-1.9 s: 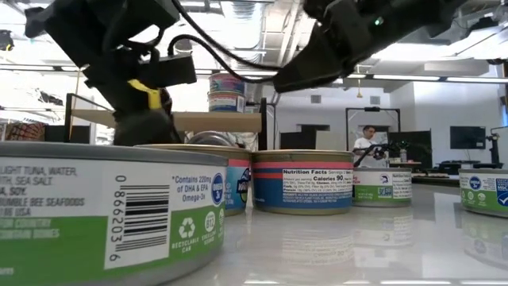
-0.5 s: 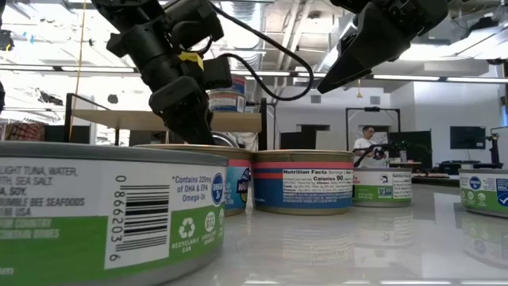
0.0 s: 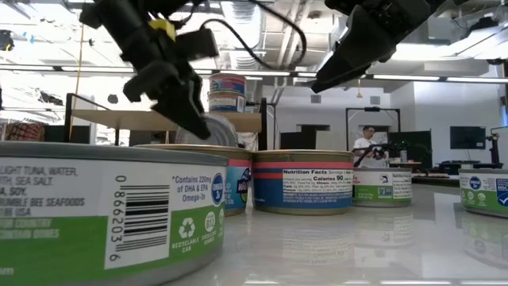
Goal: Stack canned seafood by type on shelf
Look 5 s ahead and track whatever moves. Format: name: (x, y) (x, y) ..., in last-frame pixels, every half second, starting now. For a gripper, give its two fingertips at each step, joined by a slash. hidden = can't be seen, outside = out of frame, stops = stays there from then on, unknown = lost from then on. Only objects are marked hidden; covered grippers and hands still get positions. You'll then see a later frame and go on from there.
green-label tuna can: (206, 141) (168, 85) (146, 81) (141, 97) (140, 103) stops
green-label tuna can: hidden hidden hidden hidden hidden hidden hidden hidden (22, 141) (39, 144) (56, 146)
robot's left gripper: (205, 124)/(201, 127) (161, 50)/(162, 57) (146, 77)/(146, 85) (142, 84)/(140, 94) (142, 88)/(137, 100) (129, 78)/(117, 72) outside outside (87, 110)/(71, 116) (32, 90)/outside (29, 127)/(1, 136)
robot's right gripper: (318, 80)/(312, 90) (309, 74)/(305, 84) (297, 58)/(296, 72) (296, 49)/(293, 64) (296, 50)/(293, 65) (296, 51)/(294, 66) (296, 61)/(294, 72) (286, 36)/(286, 54) (296, 20)/(291, 43) (297, 29)/(292, 51) (293, 18)/(288, 43)

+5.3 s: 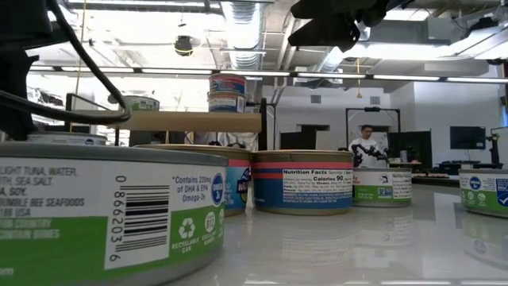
green-label tuna can: (67, 148) (76, 143) (89, 137) hidden hidden (70, 121) hidden hidden hidden hidden hidden
robot's left gripper: (23, 135)/(21, 136) outside (64, 134)/(64, 134) (71, 64)/(63, 63) (72, 139)/(43, 154) (55, 176)/(55, 176) (19, 195)/(19, 195) (24, 157)/(24, 157) (76, 133)/(59, 141) (74, 143)/(51, 153) (53, 163)/(52, 163)
robot's right gripper: (293, 15)/(289, 42) (291, 12)/(288, 40) (288, 6)/(286, 37) (276, 53)/(279, 79) (276, 37)/(278, 66) (272, 33)/(276, 63) (271, 31)/(275, 61) stops

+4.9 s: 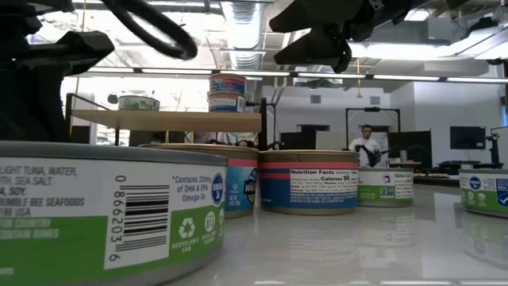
green-label tuna can: hidden (70, 129) (75, 132) (84, 136) (91, 139) (91, 139) (92, 140) (98, 127) (126, 73) (156, 54) (168, 47)
robot's left gripper: (59, 162)/(58, 162) (40, 171)/(40, 171) (9, 172)/(8, 172) (14, 35)/outside (106, 75)/(59, 70) (114, 79)/(44, 74) (122, 124)/(61, 122) (102, 126)/(72, 123) (137, 49)/(124, 41) (155, 53)/(158, 48) (174, 49)/(178, 41)
robot's right gripper: (273, 29)/(275, 60) (272, 26)/(275, 58) (272, 26)/(275, 57) (272, 27)/(275, 58) (331, 22)/(324, 55) (320, 37)/(318, 66) (313, 32)/(312, 60) (313, 35)/(312, 61) (301, 70)/(304, 79) (275, 71)/(276, 81) (261, 16)/(264, 26)

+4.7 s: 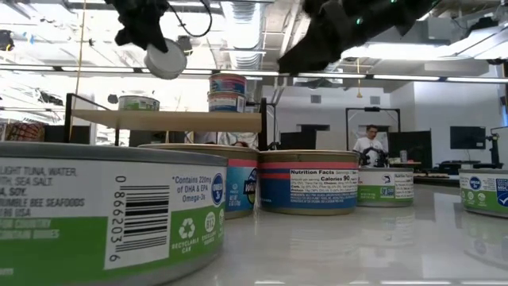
green-label tuna can: (166, 59) (170, 39) (173, 19) (173, 16) (165, 33) (148, 65) (141, 77) (143, 84) (143, 85) (141, 87) (140, 89)
robot's left gripper: (157, 55)/(161, 50) (177, 44)/(179, 35) (164, 19)/(164, 8) (162, 17)/(162, 7) (161, 30)/(162, 21) (133, 68)/(140, 61) (126, 74)/(135, 67) (133, 83)/(142, 76) (129, 87)/(141, 77) (127, 88)/(142, 76) (122, 91)/(140, 80)
robot's right gripper: (277, 62)/(276, 70) (240, 7)/(246, 14) (194, 25)/(203, 19) (199, 15)/(205, 27) (205, 19)/(211, 34) (208, 30)/(213, 43) (211, 32)/(213, 46) (231, 16)/(231, 32) (233, 14)/(232, 31) stops

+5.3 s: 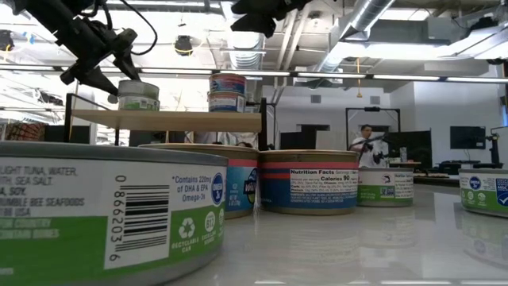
robot's left gripper: (120, 92)/(138, 82) (127, 73)/(142, 64) (140, 44)/(142, 37) (127, 23)/(101, 4) (125, 84)/(96, 83) (86, 127)/(42, 134) (62, 158)/(40, 169) (40, 165)/(39, 165) (7, 178)/(7, 179) (23, 134)/(23, 134) (33, 133)/(8, 140)
robot's right gripper: (231, 10)/(230, 27) (229, 6)/(228, 24) (238, 22)/(237, 35) (260, 22)/(258, 36) (251, 38)/(255, 52) (254, 54)/(260, 66) (250, 43)/(257, 59) (248, 39)/(256, 57) (247, 32)/(254, 52) (250, 39)/(257, 59) (249, 41)/(257, 60)

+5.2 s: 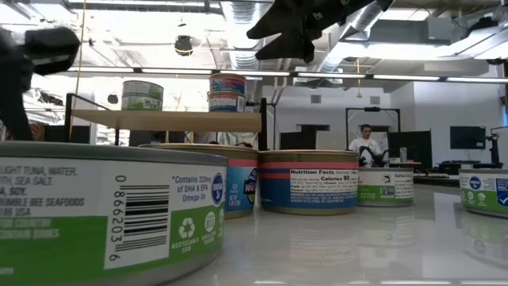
green-label tuna can: hidden hidden hidden hidden (27, 135) (25, 134) (25, 135) (24, 135) (43, 121) (94, 87) (135, 60)
robot's left gripper: (36, 145)/(4, 156) (46, 151)/(29, 159) (23, 163)/(22, 163) (13, 167)/(13, 167) outside outside (36, 33)/outside (72, 75)/outside (62, 112)/outside (53, 118)/(13, 116) (151, 37)/(146, 31)
robot's right gripper: (247, 37)/(255, 57) (247, 36)/(255, 56) (247, 35)/(255, 56) (234, 55)/(242, 77) (193, 80)/(208, 103) (194, 81)/(208, 106) (253, 109)/(260, 126) (277, 89)/(283, 104) (266, 80)/(274, 97) (276, 94)/(280, 104) (277, 62)/(281, 72)

